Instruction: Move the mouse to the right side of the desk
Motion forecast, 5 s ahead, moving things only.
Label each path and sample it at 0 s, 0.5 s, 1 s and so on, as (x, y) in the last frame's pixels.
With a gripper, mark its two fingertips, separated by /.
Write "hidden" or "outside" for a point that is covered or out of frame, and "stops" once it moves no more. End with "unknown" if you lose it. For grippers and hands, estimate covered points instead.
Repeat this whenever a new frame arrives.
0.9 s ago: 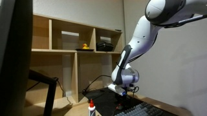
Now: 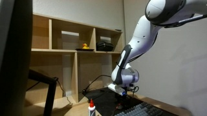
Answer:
black wired mouse: (124, 105) (116, 96) (112, 85) (119, 87) (131, 87) (140, 88) (145, 94) (146, 97) (143, 98) (145, 98) (146, 99)
gripper: (125, 108)/(118, 104) (118, 100)/(114, 95) (113, 87)/(109, 82) (121, 91)/(115, 87) (133, 88)/(127, 84) (142, 92)/(136, 88) (148, 97)/(143, 93) (148, 100)/(144, 95) (143, 100)/(143, 96) (142, 99)/(143, 95) (144, 99)/(147, 96)

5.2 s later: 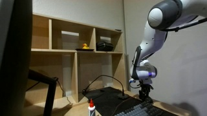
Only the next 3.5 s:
black wired mouse: (146, 99) (147, 100) (147, 100) (143, 100) (146, 101) (155, 101) (157, 105) (157, 107)
gripper: (144, 101)/(147, 97) (143, 102)/(149, 99) (144, 101)/(149, 98) (140, 101)/(145, 99) (143, 102)/(148, 100) (152, 102)/(157, 99) (152, 98)/(160, 94) (146, 100)/(155, 96)

